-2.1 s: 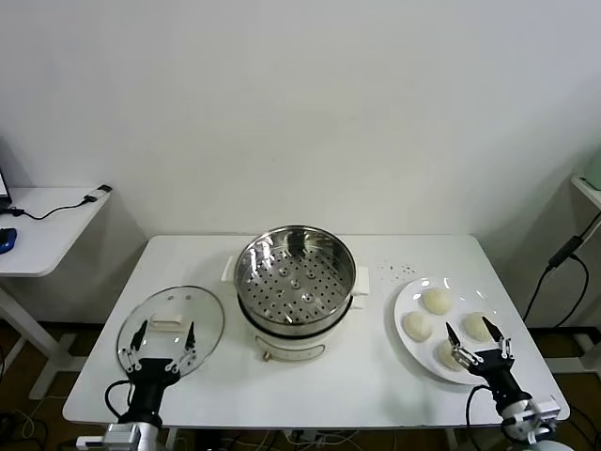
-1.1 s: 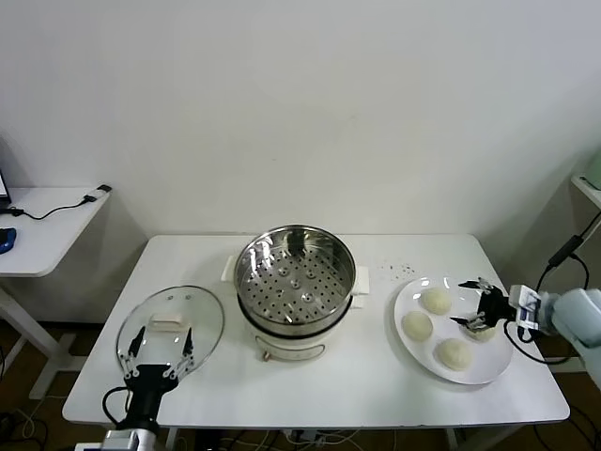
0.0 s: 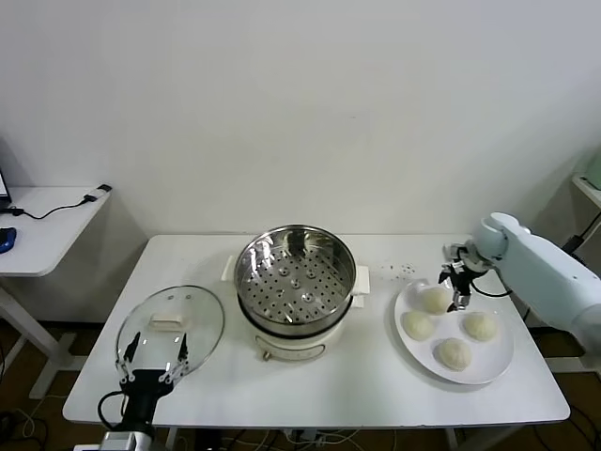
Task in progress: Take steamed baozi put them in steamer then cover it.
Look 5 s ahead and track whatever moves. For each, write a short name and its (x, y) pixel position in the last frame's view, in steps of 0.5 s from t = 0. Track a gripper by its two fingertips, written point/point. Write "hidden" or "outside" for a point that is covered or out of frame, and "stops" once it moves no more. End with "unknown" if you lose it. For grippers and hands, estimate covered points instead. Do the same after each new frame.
white baozi: (437, 301) (434, 300) (431, 295) (409, 243) (374, 239) (336, 249) (299, 258) stops
robot's left gripper: (141, 332)/(185, 334) (141, 333)/(185, 334) (140, 334)/(184, 336) (138, 340)/(183, 342) (140, 344)/(184, 346) (135, 347)/(180, 349) (134, 350)/(178, 351) (134, 350)/(178, 351) (134, 347)/(179, 349) (134, 349)/(180, 351) (131, 355)/(177, 356)
robot's right gripper: (439, 287)/(446, 315) (437, 290)/(443, 314) (433, 283)/(440, 304) (396, 220)/(411, 239) (316, 203)/(341, 213) (289, 236)/(315, 237) (287, 259)/(313, 259) (287, 249)/(321, 251) (331, 212)/(361, 234) (406, 256)/(418, 289) (424, 303)/(431, 335)

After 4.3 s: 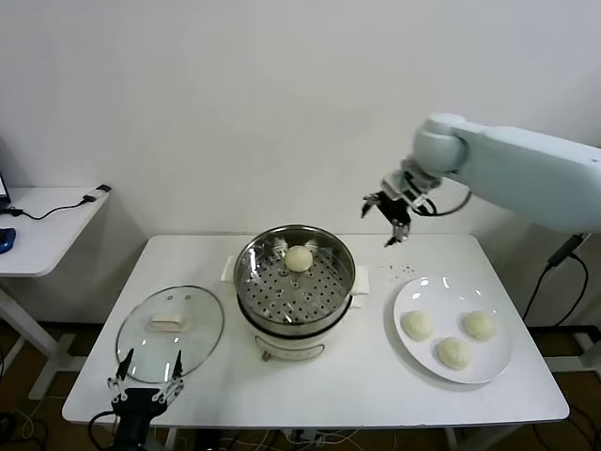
white baozi: (418, 325) (418, 325) (418, 325) (417, 319) (416, 303) (392, 279) (333, 242) (285, 253) (273, 276) (270, 285) (270, 285)
robot's left gripper: (135, 348)/(180, 350) (131, 352)/(177, 354) (131, 358)/(177, 360) (131, 360)/(176, 361) (130, 360)/(176, 361) (136, 358)/(181, 359) (141, 353)/(187, 356) stops
robot's right gripper: (384, 229)/(401, 261) (421, 291)/(429, 323) (423, 310)/(429, 341) (416, 311)/(421, 339) (418, 307)/(422, 331) (400, 234)/(402, 259) (328, 212)/(330, 237) (282, 250)/(285, 275) (271, 272)/(274, 299) (285, 259)/(290, 289) (358, 243)/(367, 275)

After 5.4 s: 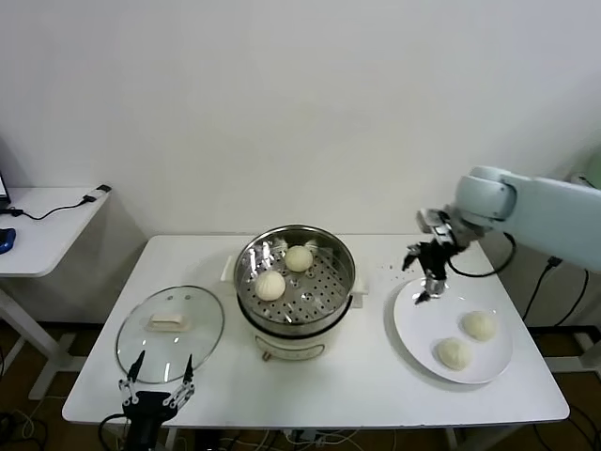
white baozi: (454, 353) (454, 353) (454, 353) (452, 352) (435, 299) (383, 245) (326, 257) (304, 290) (298, 307) stops
robot's left gripper: (146, 350)/(191, 354) (147, 351)/(192, 355) (147, 354)/(192, 358) (148, 354)/(192, 358) (149, 355)/(193, 359) (152, 356)/(196, 360) (144, 360)/(189, 364) (138, 363)/(183, 366) (138, 364)/(182, 367) (140, 361)/(185, 364) (142, 360)/(187, 364)
robot's right gripper: (416, 281)/(426, 315) (449, 326)/(459, 360) (452, 335)/(461, 368) (448, 339)/(456, 366) (431, 291)/(445, 314) (366, 222)/(391, 236) (301, 260)/(330, 262) (286, 304)/(315, 302) (280, 307)/(317, 304) (300, 255)/(337, 264) (397, 226)/(415, 257)

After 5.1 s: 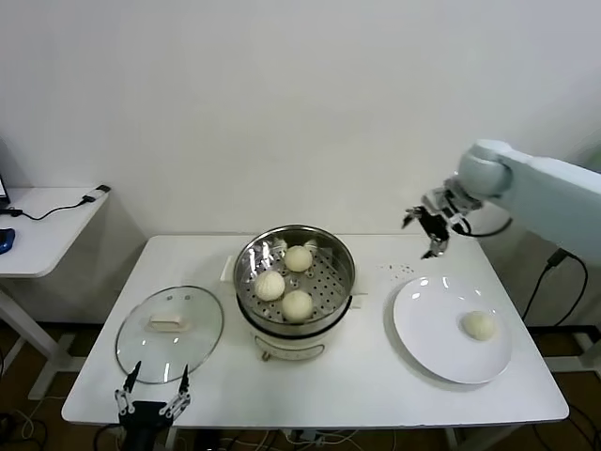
white baozi: (480, 325) (480, 325) (480, 325) (477, 325) (461, 296) (421, 254) (369, 225) (353, 246) (337, 267) (327, 280) (327, 280)
robot's left gripper: (143, 360)/(187, 364) (145, 362)/(189, 366) (143, 365)/(188, 369) (144, 366)/(188, 370) (145, 365)/(189, 369) (153, 359)/(197, 364) stops
robot's right gripper: (418, 235)/(433, 267) (477, 293)/(486, 325) (483, 309)/(490, 341) (474, 312)/(481, 342) (470, 304)/(475, 329) (418, 234)/(421, 258) (346, 217)/(350, 241) (322, 250)/(328, 274) (325, 270)/(331, 294) (325, 265)/(333, 294) (329, 233)/(335, 264)

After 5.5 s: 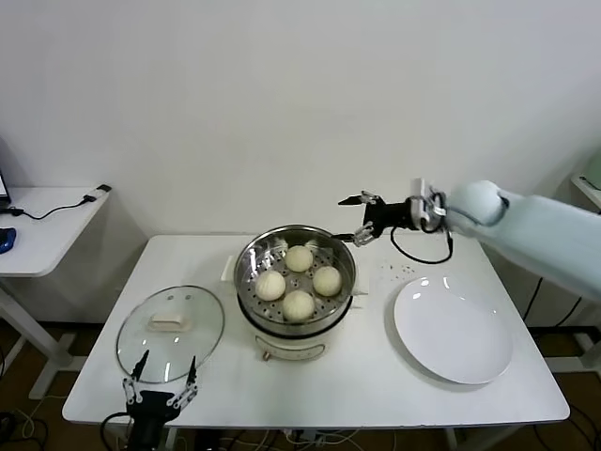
glass lid with white handle: (170, 334) (170, 334) (170, 334) (170, 334) (170, 334) (170, 334) (166, 331) (144, 322) (172, 302) (212, 281) (254, 264)
robot's left gripper: (150, 350)/(195, 355) (141, 335)/(186, 346) (153, 315)/(173, 339) (168, 309)/(173, 331) (168, 298)/(170, 320) (167, 291)/(170, 309) (168, 298)/(169, 303) (152, 290)/(153, 292) (120, 257)/(122, 259) (178, 234)/(179, 237) (254, 225)/(255, 228)
robot's right gripper: (343, 207)/(334, 241) (380, 219)/(358, 243) (436, 261)/(408, 273) (458, 293)/(428, 302) (462, 304)/(432, 313) (462, 311)/(432, 320) (461, 315)/(430, 325) (464, 312)/(434, 322) (463, 304)/(433, 314) (462, 295)/(432, 305) (470, 295)/(439, 305)

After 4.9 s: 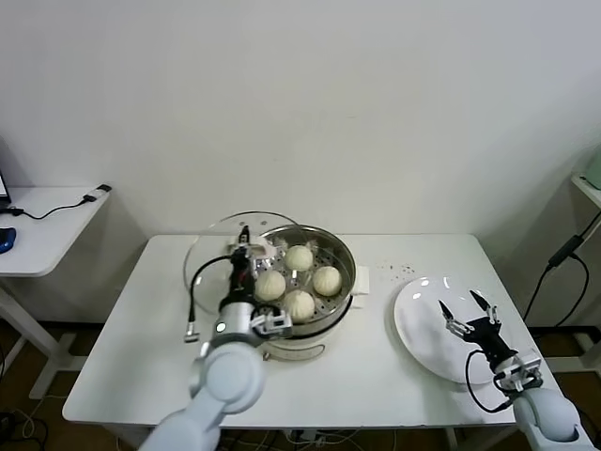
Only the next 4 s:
glass lid with white handle: (245, 264) (288, 266) (296, 269) (296, 272) stops
robot's left gripper: (241, 227)/(242, 229) (289, 224)/(290, 227) (297, 234)/(297, 237) (293, 238)/(293, 241) (294, 240)/(294, 242) (292, 238)/(293, 246) (284, 233)/(289, 258) (241, 242)/(258, 270) (178, 280)/(214, 299)

